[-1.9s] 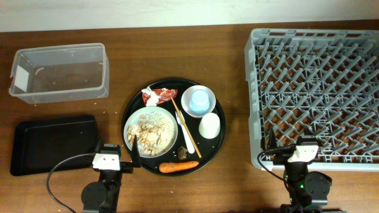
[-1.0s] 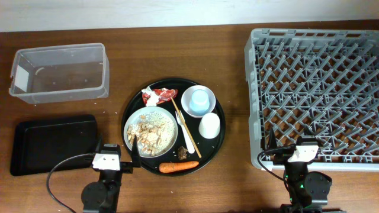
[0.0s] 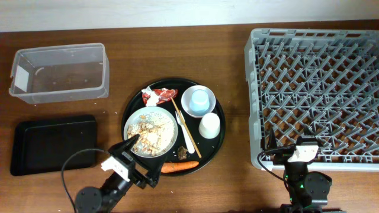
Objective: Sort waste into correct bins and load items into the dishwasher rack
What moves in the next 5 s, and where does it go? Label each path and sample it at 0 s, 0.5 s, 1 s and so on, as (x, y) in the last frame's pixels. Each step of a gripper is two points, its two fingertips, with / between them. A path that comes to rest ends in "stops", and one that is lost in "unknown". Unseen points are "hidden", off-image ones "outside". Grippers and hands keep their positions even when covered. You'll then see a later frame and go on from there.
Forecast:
pale grey plate: (150, 131) (150, 131) (150, 131) (150, 131) (150, 131) (150, 131) (150, 131) (150, 131) (147, 132) (147, 124) (110, 127)
rice and food scraps: (150, 134) (150, 134) (150, 134) (150, 134) (150, 134) (150, 134) (150, 134) (150, 134) (147, 134) (146, 125) (110, 130)
robot's left gripper: (139, 135)/(165, 154) (148, 109)/(170, 126) (162, 122)/(189, 127) (170, 129)/(193, 132) (169, 133)/(182, 133) (166, 134)/(178, 135) (171, 136)/(180, 137) (172, 136)/(177, 137) (173, 135)/(173, 135) (174, 125)/(174, 125) (155, 117)/(155, 117)

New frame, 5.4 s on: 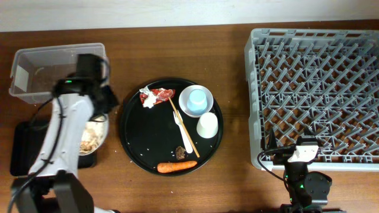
pale grey plate: (81, 130) (69, 128) (60, 126) (63, 123) (62, 123) (112, 117) (137, 121) (149, 126) stops
rice and food scraps: (81, 134) (69, 141) (59, 146) (60, 147) (60, 147) hidden hidden (60, 147) stops
robot's left gripper: (105, 109)/(105, 109) (67, 110)/(67, 110) (54, 107)/(54, 107) (49, 106)/(49, 106) (49, 108)/(49, 108) (108, 96)/(108, 96) (165, 121)/(165, 121) (172, 123)/(175, 123) (165, 123)/(170, 123) (177, 148)/(190, 151) (175, 149)/(188, 151)

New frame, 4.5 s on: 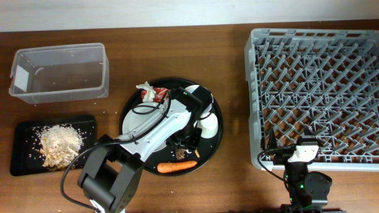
brown food lump: (180, 153) (180, 153) (179, 154) (177, 152) (156, 145) (83, 129) (79, 133) stops
robot's left gripper: (177, 148)/(190, 151) (175, 149)/(188, 151) (173, 153)/(183, 154) (174, 153)/(181, 154) (151, 139)/(158, 138) (74, 132)/(80, 126) (83, 127)/(93, 117) (160, 131)/(189, 137) (179, 143)/(203, 164) (170, 154)/(189, 175) (169, 152)/(185, 170)

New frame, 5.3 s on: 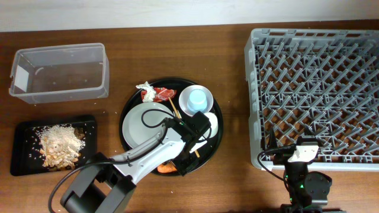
orange carrot: (176, 167) (176, 164) (174, 162) (167, 149) (106, 110) (52, 131) (56, 140) stops
robot's left gripper: (170, 152)/(185, 169) (174, 155)/(185, 168) (172, 155)/(179, 163) (177, 151)/(180, 155) (100, 102)/(106, 101) (49, 136)/(52, 129) (67, 129)/(70, 117) (91, 106)/(103, 85) (148, 117)/(177, 112) (138, 89)/(159, 83) (145, 92)/(156, 88)

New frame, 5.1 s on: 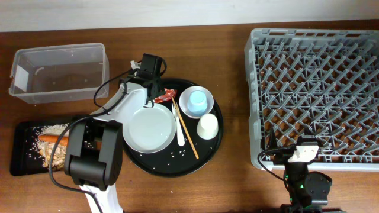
robot's left gripper: (147, 91)/(153, 89) (140, 71)/(140, 71) (59, 61)/(70, 49) (105, 59)/(123, 51) (146, 88)/(165, 87) (149, 92)/(166, 92) (159, 93)/(159, 93) (150, 96)/(167, 100) (152, 95)/(166, 103) (159, 97)/(163, 99) (162, 87)/(162, 87)

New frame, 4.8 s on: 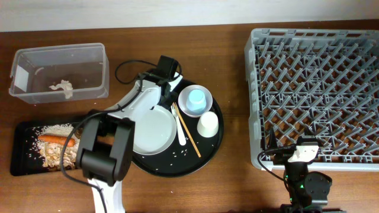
red wrapper: hidden hidden hidden hidden hidden (72, 75) (81, 78) (88, 80) stops
robot's left gripper: (162, 97)/(162, 97) (163, 80)/(172, 85) (164, 89)/(173, 93) (168, 87)/(168, 87) (173, 71)/(173, 71) (90, 39)/(90, 39) (62, 56)/(86, 42) (66, 120)/(85, 93) (55, 130)/(72, 100) stops
robot's right gripper: (272, 128)/(304, 127) (272, 128)/(304, 127) (272, 128)/(304, 127) (272, 128)/(304, 127) (272, 128)/(304, 127) (272, 128)/(304, 127) (272, 128)/(304, 127) (272, 128)/(304, 127) (270, 129)/(301, 127) (242, 175)/(248, 145) (245, 116)/(273, 105)

